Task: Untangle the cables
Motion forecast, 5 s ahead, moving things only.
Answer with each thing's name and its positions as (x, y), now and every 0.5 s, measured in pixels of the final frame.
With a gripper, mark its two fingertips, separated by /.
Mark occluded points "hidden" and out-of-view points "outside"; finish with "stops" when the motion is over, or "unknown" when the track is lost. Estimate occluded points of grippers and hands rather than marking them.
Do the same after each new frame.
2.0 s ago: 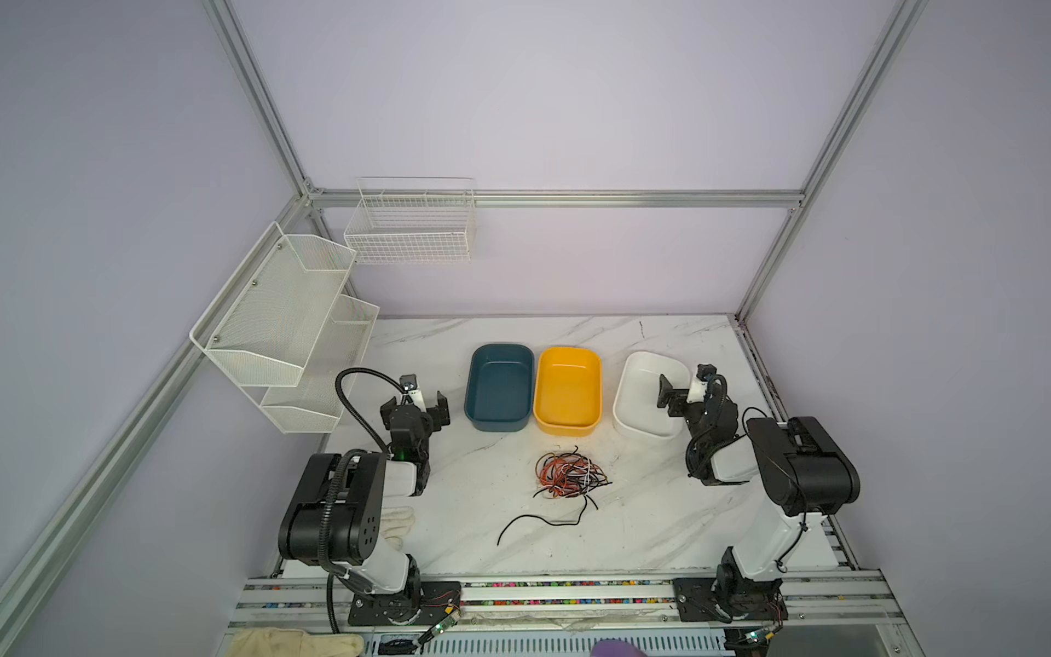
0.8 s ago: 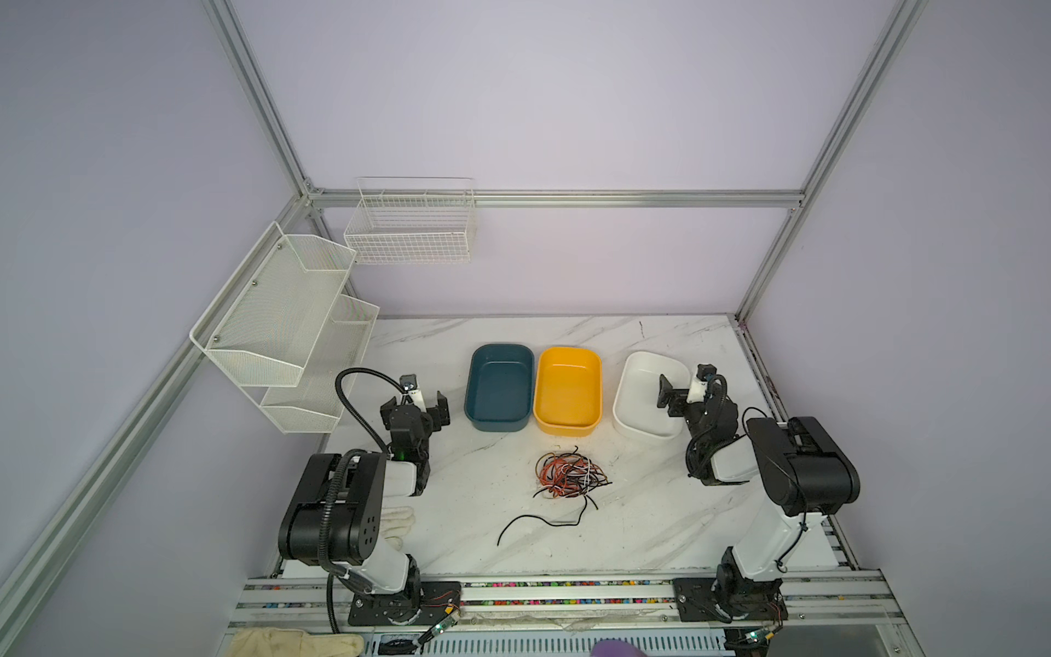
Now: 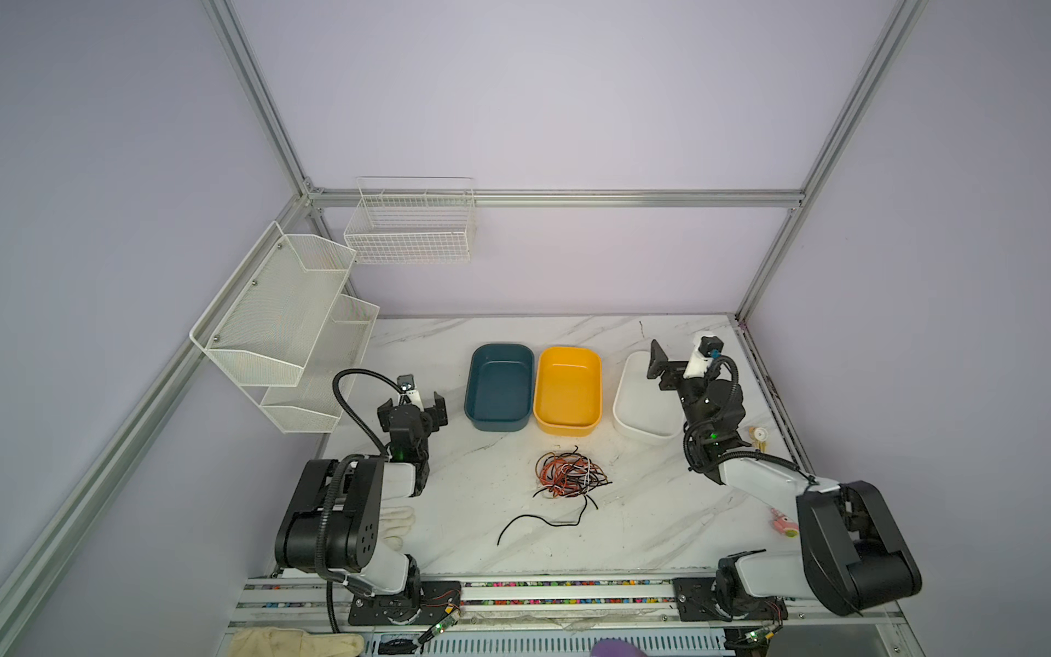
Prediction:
white cable: (575, 475) (575, 475) (575, 475) (575, 475) (575, 475) (575, 475) (575, 475) (576, 472) (575, 463) (566, 454) (557, 458)
robot's left gripper: (393, 399)/(434, 394) (371, 392)/(410, 371) (420, 414)/(451, 394) (459, 446)/(497, 434) (469, 461)/(508, 452) (492, 464)/(532, 461) (507, 468)/(547, 468) (521, 467)/(559, 464) (535, 464)/(566, 461) (525, 478)/(555, 475) (513, 477)/(544, 476)
robot's right gripper: (656, 342)/(697, 341) (635, 333)/(662, 338) (596, 431)/(624, 429) (597, 476)/(616, 475) (591, 466)/(611, 466) (596, 470)/(614, 469) (597, 472)/(603, 472) (587, 462)/(589, 461) (574, 453)/(575, 452) (569, 438)/(570, 437) (565, 438)/(567, 438)

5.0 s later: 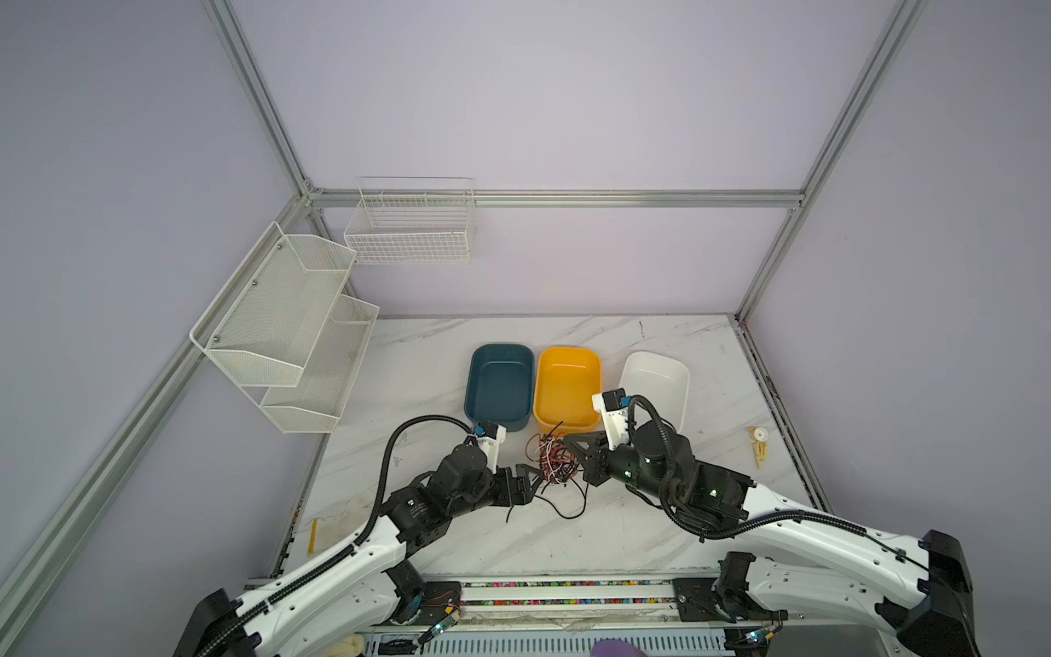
black cable: (557, 475) (552, 481) (549, 485) (548, 489) (547, 496) (548, 507) (546, 514) (545, 505) (547, 504) (550, 506) (545, 498)
red cable: (553, 457) (546, 464) (544, 469) (544, 472) (544, 477) (544, 483) (538, 491) (542, 484) (547, 479) stops
red cable: (555, 460) (548, 467) (545, 472) (545, 476) (544, 481) (539, 488) (535, 497) (542, 489) (547, 484) (552, 481) (556, 480)
white cable: (557, 458) (551, 465) (548, 471) (547, 475) (546, 481) (545, 488) (541, 496) (546, 487) (550, 481) (555, 476) (558, 471)
robot's left gripper: (512, 476)/(543, 475) (514, 483)/(544, 482) (519, 480)/(546, 478) (532, 476)/(539, 476) (527, 475)/(528, 474) (520, 481)/(521, 481) (525, 484)/(526, 484) (536, 469)/(537, 469) (544, 468)/(545, 468) (538, 469)/(549, 468) (537, 468)/(554, 468)
robot's right gripper: (565, 439)/(566, 439) (556, 449)/(558, 448) (554, 463)/(556, 462) (557, 465)/(558, 464) (577, 457)/(579, 456) (595, 461)/(596, 461) (576, 465)/(593, 461) (548, 492)/(561, 478) (542, 480)/(548, 474) (557, 466)/(558, 464) (556, 456)/(557, 454)

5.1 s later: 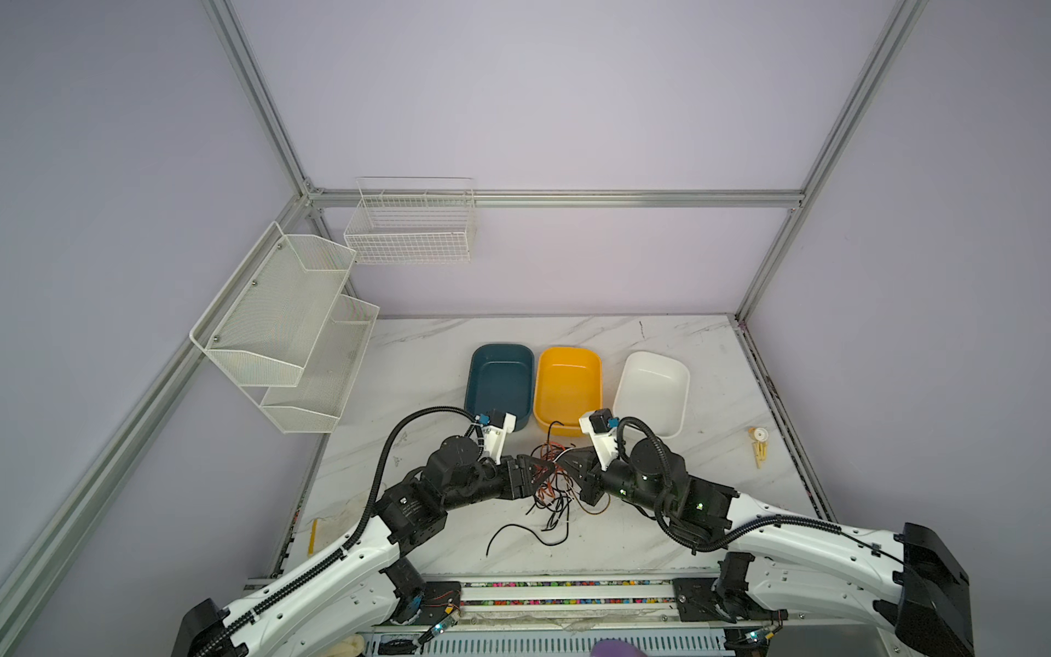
black cable: (544, 496) (542, 499) (540, 506) (519, 511) (524, 491) (524, 491) (524, 482) (527, 485) stops
red cable: (553, 473) (550, 478) (547, 485) (542, 480) (550, 465) (537, 444) (536, 441) (550, 454) (553, 459) stops
robot's left gripper: (537, 467)/(554, 467) (540, 467)/(548, 467) (529, 472)/(532, 472) (516, 454)/(517, 454) (510, 436)/(511, 437) (495, 384)/(496, 385) (505, 378)/(506, 379) (534, 409)/(535, 409) (546, 418)/(547, 418) (541, 423)/(543, 423) (526, 437)/(543, 437)
robot's right gripper: (555, 458)/(557, 456) (551, 464)/(553, 463) (556, 466)/(558, 465) (574, 466)/(576, 465) (592, 468)/(594, 468) (594, 472)/(596, 472) (582, 456)/(598, 453) (580, 448)/(605, 435) (556, 461)/(572, 441) (549, 459)/(552, 455) (564, 447)/(565, 446)

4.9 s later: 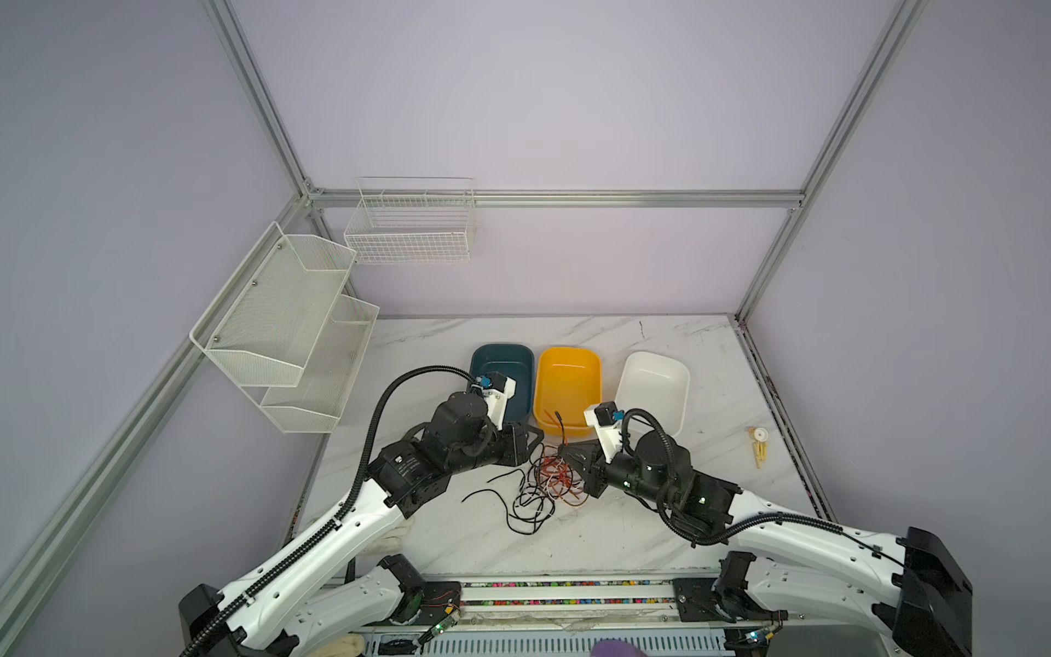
robot's left gripper: (529, 433)/(543, 434) (528, 452)/(553, 453) (538, 452)/(558, 458) (534, 464)/(554, 470) (531, 461)/(550, 468) (528, 453)/(549, 467) (526, 449)/(546, 470) (540, 446)/(554, 467) (533, 445)/(550, 472) (539, 454)/(552, 476) (543, 460)/(550, 475)
robot's right gripper: (559, 450)/(560, 449) (569, 433)/(570, 432) (564, 440)/(565, 439) (558, 449)/(559, 448) (553, 457)/(554, 456) (550, 460)/(551, 459) (548, 466)/(549, 465) stops

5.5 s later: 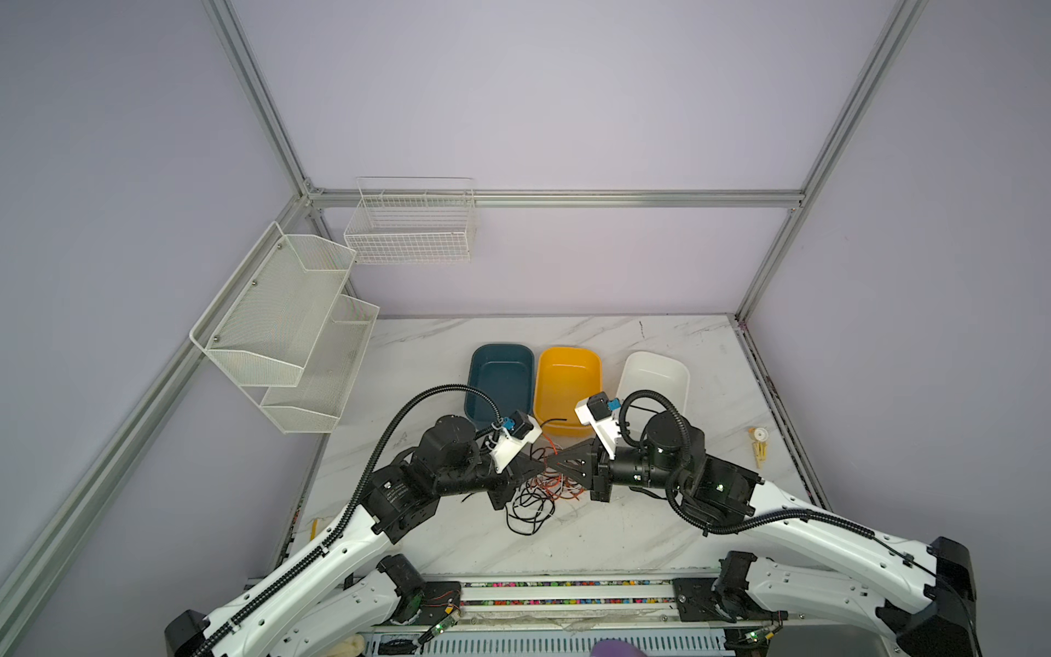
red cable: (555, 465) (595, 433) (629, 390) (638, 357) (631, 341) (603, 371) (609, 399) (642, 421) (635, 406) (608, 375) (609, 375)
robot's left gripper: (543, 466)/(544, 467) (515, 445)/(516, 446) (495, 432)/(496, 432) (499, 437)/(500, 437) (495, 439)/(496, 440) (497, 438)/(498, 439) (479, 426)/(480, 427) (475, 419)/(476, 419) (482, 422)/(483, 422) stops
robot's right gripper: (548, 463)/(549, 462) (612, 415)/(614, 414) (666, 351)/(668, 351) (681, 298)/(682, 298) (671, 250)/(672, 250) (598, 310)/(600, 310) (599, 365)/(601, 365) (646, 379)/(648, 379) (658, 368)/(660, 367) (596, 287)/(597, 287) (600, 243)/(601, 243)

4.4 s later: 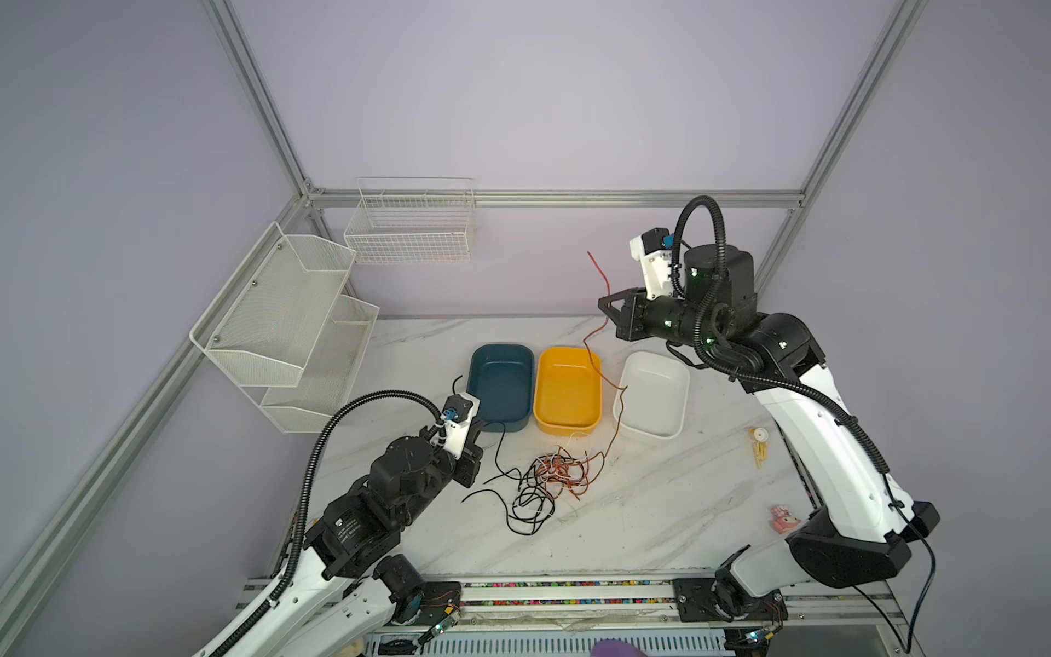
red cable: (608, 374) (609, 375) (611, 376) (654, 409) (705, 381) (603, 335) (578, 362) (569, 381) (566, 391) stops
robot's right gripper: (599, 303)/(600, 303) (598, 245)/(599, 244) (602, 311)/(604, 311) (662, 377)/(664, 377) (715, 340)/(717, 340) (611, 294)/(613, 294) (575, 327)/(577, 327) (557, 358)/(559, 358) (560, 375)/(561, 375) (561, 376)/(569, 376) (568, 370)/(584, 370)

